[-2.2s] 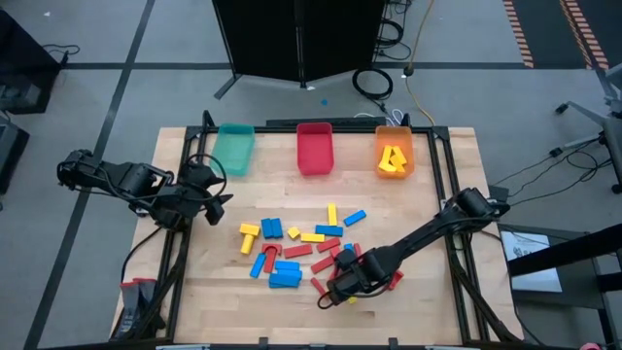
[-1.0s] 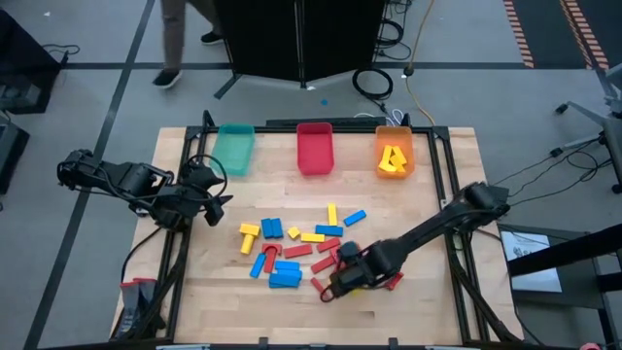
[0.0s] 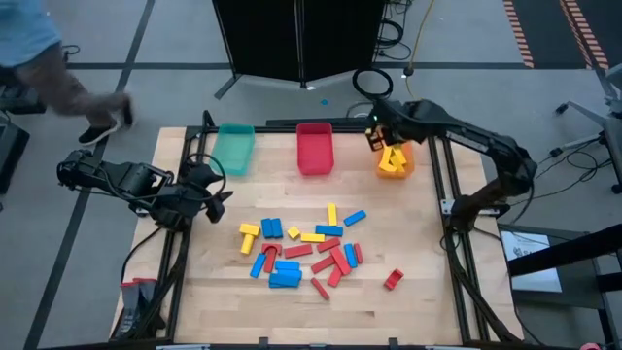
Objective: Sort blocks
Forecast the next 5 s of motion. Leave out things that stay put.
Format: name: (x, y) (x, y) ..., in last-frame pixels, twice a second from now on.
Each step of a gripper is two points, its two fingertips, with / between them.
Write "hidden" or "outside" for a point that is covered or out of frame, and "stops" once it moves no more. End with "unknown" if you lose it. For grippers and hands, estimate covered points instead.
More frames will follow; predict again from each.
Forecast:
yellow rectangular block: (396, 142) (394, 149) (392, 155) (389, 153) (388, 152) hidden (389, 153) stops
robot's right gripper: (391, 135)/(396, 133) (385, 142)/(389, 140) (381, 147)/(385, 147) (373, 144)/(387, 143) (363, 129)/(373, 127) (342, 172)/(353, 164) (329, 204)/(343, 198) (325, 217)/(339, 212) (333, 219)/(339, 216) (329, 215)/(333, 213) (340, 176)/(343, 171)

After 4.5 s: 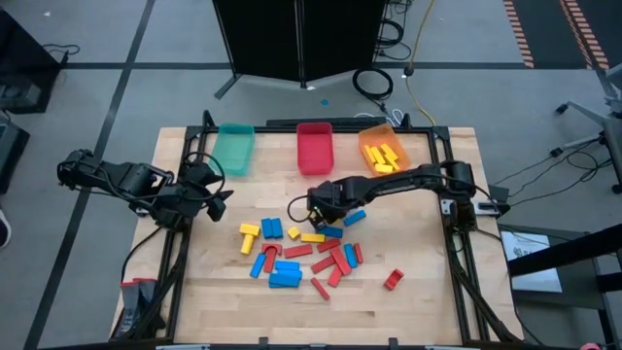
robot's left gripper: (222, 178)/(233, 191) (222, 178)/(233, 191) (222, 177)/(233, 189) (222, 177)/(233, 189) (222, 177)/(233, 189) (222, 177)/(233, 189) (222, 177)/(233, 189) (216, 171)/(227, 184) (206, 165)/(215, 179) stops
robot's right gripper: (328, 214)/(332, 212) (342, 172)/(345, 168) (379, 151)/(384, 149) (379, 154)/(384, 152) (372, 155)/(385, 150) (347, 149)/(357, 143) (297, 207)/(299, 190) (293, 231)/(293, 214) (292, 233)/(288, 216) (292, 236)/(287, 219) (293, 240)/(288, 224)

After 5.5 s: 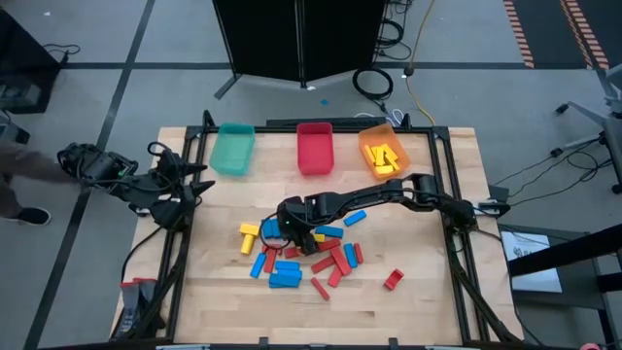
robot's right gripper: (294, 239)/(289, 227) (293, 233)/(291, 227) (291, 191)/(291, 183) (345, 138)/(347, 131) (370, 117)/(373, 111) (380, 135)/(383, 130) (374, 137)/(377, 133) (371, 145)/(378, 137) (334, 184)/(335, 174) (309, 233)/(307, 219) (312, 245)/(311, 232)

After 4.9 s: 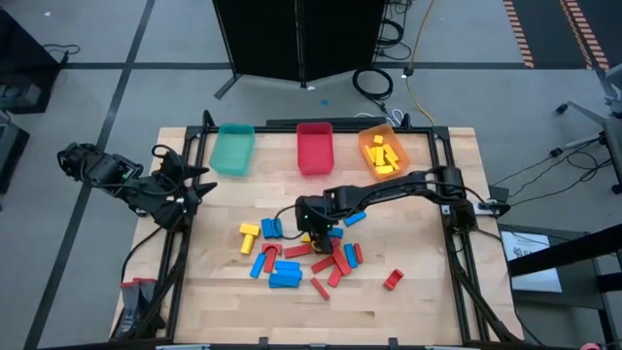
yellow rectangular block: (312, 237) (312, 237) hidden hidden hidden hidden hidden (371, 151) stops
robot's left gripper: (210, 171)/(218, 184) (210, 171)/(218, 184) (210, 171)/(218, 184) (210, 171)/(218, 184) (209, 168)/(218, 182) (209, 169)/(218, 181) (209, 168)/(218, 181) (210, 172)/(219, 185) (230, 198)/(236, 216) (244, 213)/(244, 231) (242, 218)/(241, 235)
robot's right gripper: (311, 243)/(310, 229) (314, 243)/(313, 232) (308, 236)/(308, 233) (332, 185)/(332, 182) (379, 141)/(381, 139) (378, 152)/(380, 151) (372, 154)/(373, 153) (364, 144)/(372, 138) (374, 107)/(381, 97) (407, 136)/(413, 125) (436, 140)/(441, 129)

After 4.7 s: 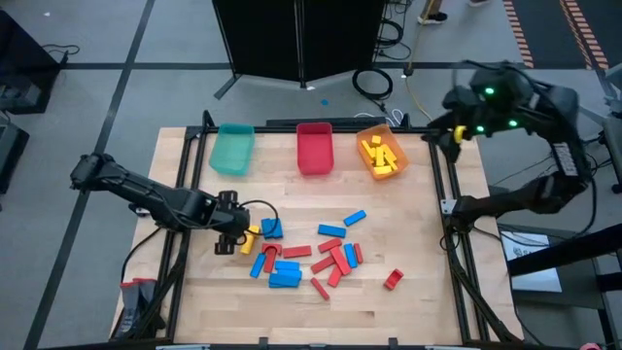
thick yellow block: (250, 229) (251, 230) (255, 230) (258, 230) hidden (307, 183) (353, 125) (382, 129) (383, 144) (386, 147) (388, 149)
yellow cylinder: (247, 244) (248, 244) (251, 245) (210, 262) (190, 274) (191, 275) (194, 275) (203, 274) (215, 273) (225, 272) (236, 271)
blue block: (266, 228) (267, 228) (268, 228) (270, 228) (277, 227) stops
robot's left gripper: (240, 217)/(239, 234) (247, 219)/(248, 235) (252, 224)/(251, 239) (252, 226)/(251, 239) (263, 226)/(264, 233) (314, 168)/(316, 176) (355, 124)/(360, 130) (383, 129)/(388, 134) (382, 146)/(388, 150) (377, 149)/(385, 154) (388, 142)/(397, 153)
robot's right gripper: (421, 140)/(426, 129) (439, 140)/(445, 130) (441, 141)/(447, 130) (441, 141)/(447, 130) (443, 141)/(448, 130) (454, 136)/(461, 125) (468, 138)/(475, 128) (474, 140)/(480, 130) stops

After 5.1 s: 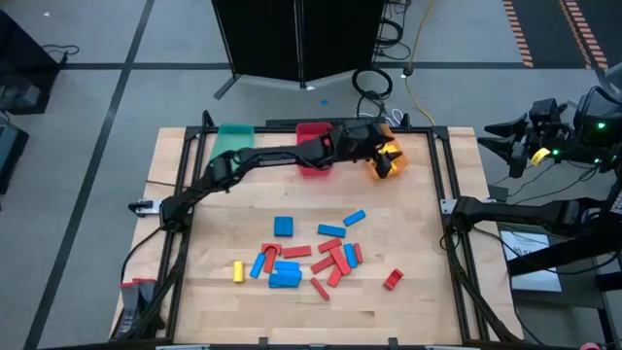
yellow cylinder: (238, 271) (245, 271) (248, 271) (247, 271) hidden hidden hidden hidden hidden hidden (310, 254)
robot's left gripper: (393, 141)/(400, 155) (305, 195)/(304, 214) (264, 240)/(252, 259) (250, 242)/(246, 261) (229, 254)/(246, 261) (233, 266)/(250, 271) (236, 267)/(252, 272) (242, 266)/(251, 269) (240, 262)/(247, 264) (266, 227)/(270, 228) (292, 197)/(293, 198)

